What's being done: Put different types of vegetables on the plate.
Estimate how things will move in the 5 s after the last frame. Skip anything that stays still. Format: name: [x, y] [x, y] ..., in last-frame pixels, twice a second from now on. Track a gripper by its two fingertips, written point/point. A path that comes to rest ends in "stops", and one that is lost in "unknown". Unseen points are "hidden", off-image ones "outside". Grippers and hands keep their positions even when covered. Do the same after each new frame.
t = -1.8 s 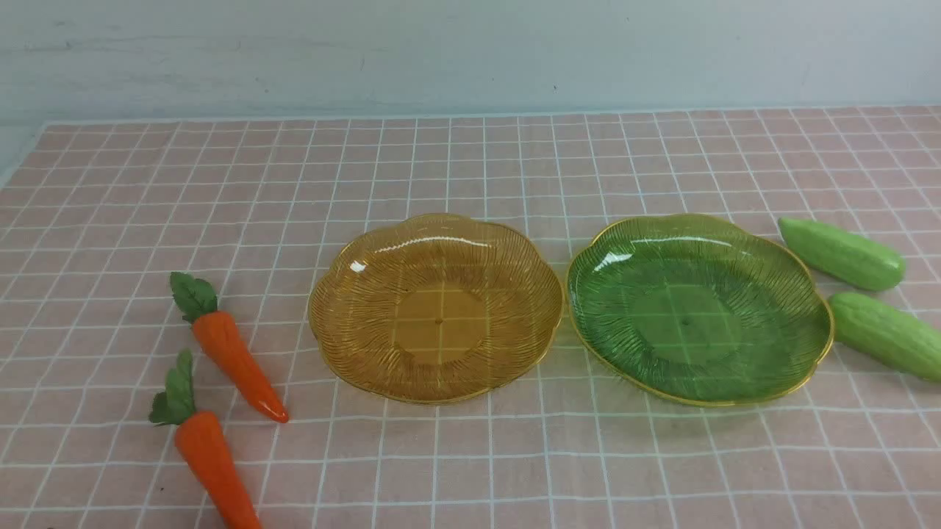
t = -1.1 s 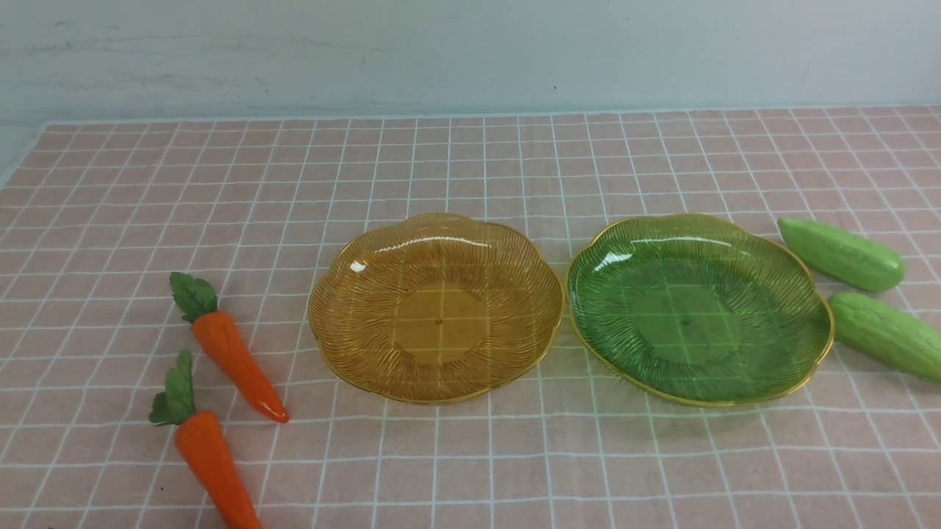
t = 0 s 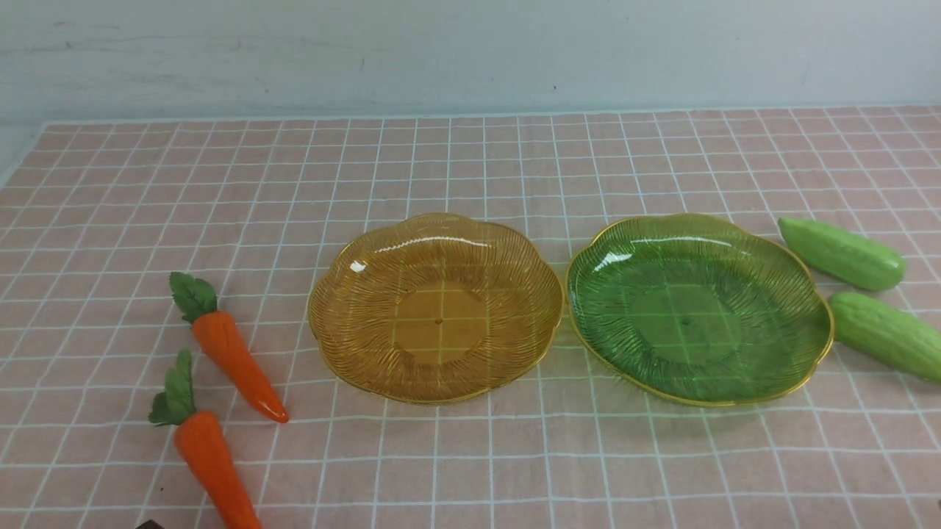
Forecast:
green gourd: [891, 335] [891, 335] [891, 335] [891, 335] [891, 335] [891, 332] [779, 319] [703, 310] [684, 306] stops
green gourd: [842, 254] [842, 254] [842, 254] [842, 254] [842, 254] [842, 254] [842, 254] [842, 254] [844, 252] [805, 207] [773, 252]
left gripper: outside outside [210, 464]/[198, 511] [208, 464]/[198, 510] [207, 464]/[197, 510] [207, 464]/[197, 510] [208, 453]/[198, 498] [209, 447]/[198, 491] [209, 447]/[198, 491] [206, 456]/[197, 502] [202, 447]/[184, 501]
right gripper: outside outside [917, 397]/[938, 379] [880, 344]/[915, 324] [842, 316]/[891, 288] [847, 350]/[888, 307] [754, 328]/[809, 298] [738, 297]/[794, 271] [819, 270]/[862, 232] [787, 235]/[840, 218] [750, 256]/[822, 255]

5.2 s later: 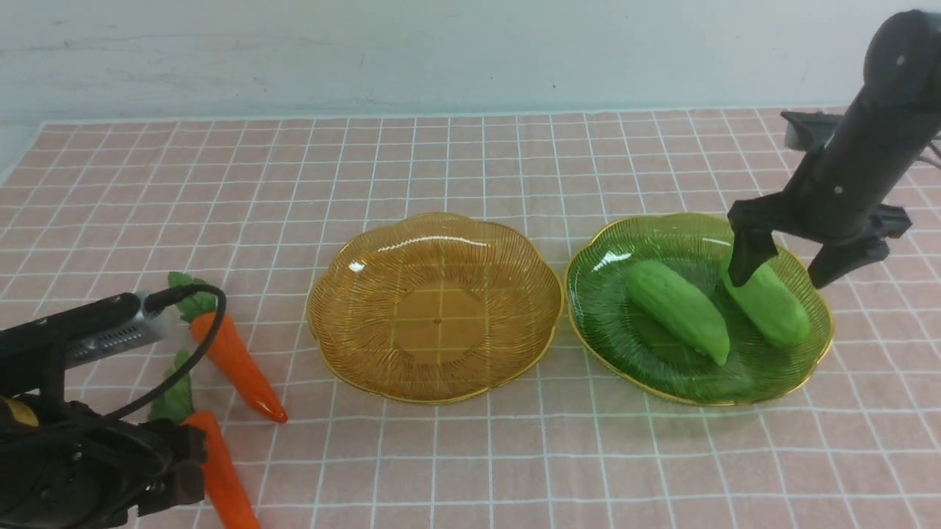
orange carrot: [207, 448] [207, 448] [287, 359] [366, 271] [403, 294] [409, 304] stops
orange carrot: [226, 347] [226, 347] [226, 347] [226, 347] [226, 347] [225, 344] [251, 299] [413, 259] [460, 303] stops
left gripper: [200, 438]/[176, 497] [234, 406]/[172, 458] [307, 340]/[258, 375] [380, 275]/[344, 291] [294, 284]/[225, 307] [248, 327]/[191, 349] [264, 288]/[226, 299] [424, 232]/[387, 242] [467, 243]/[427, 254] [453, 242]/[440, 250] [421, 195]/[412, 203]
right gripper: [737, 284]/[819, 285] [759, 241]/[850, 242] [769, 234]/[851, 235] [779, 226]/[852, 228] [782, 248]/[853, 250] [778, 261]/[846, 264] [776, 263]/[844, 266] [838, 298]/[882, 301] [931, 350]/[939, 354] outside outside

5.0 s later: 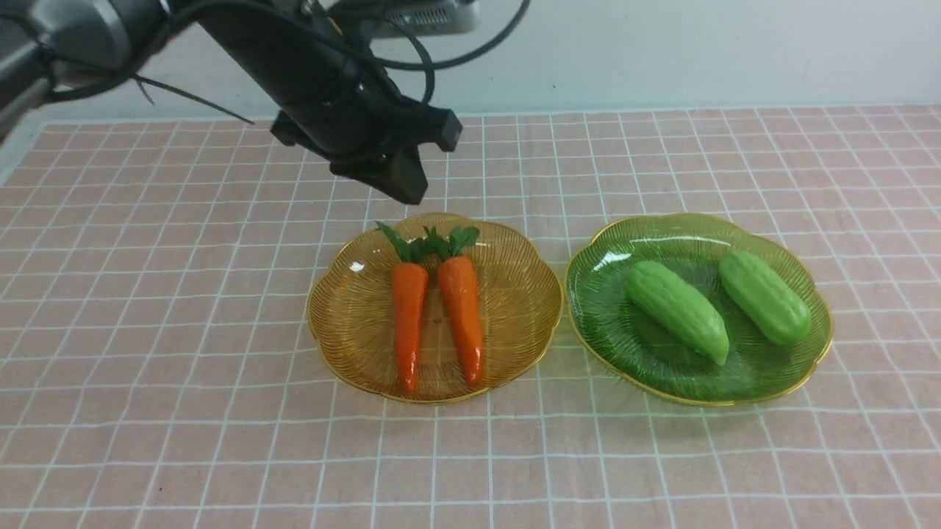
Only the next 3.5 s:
left gripper: [421, 195]/[412, 203] [337, 107]/[326, 115] [203, 253]/[191, 284] [90, 460]/[82, 486] outside outside outside outside

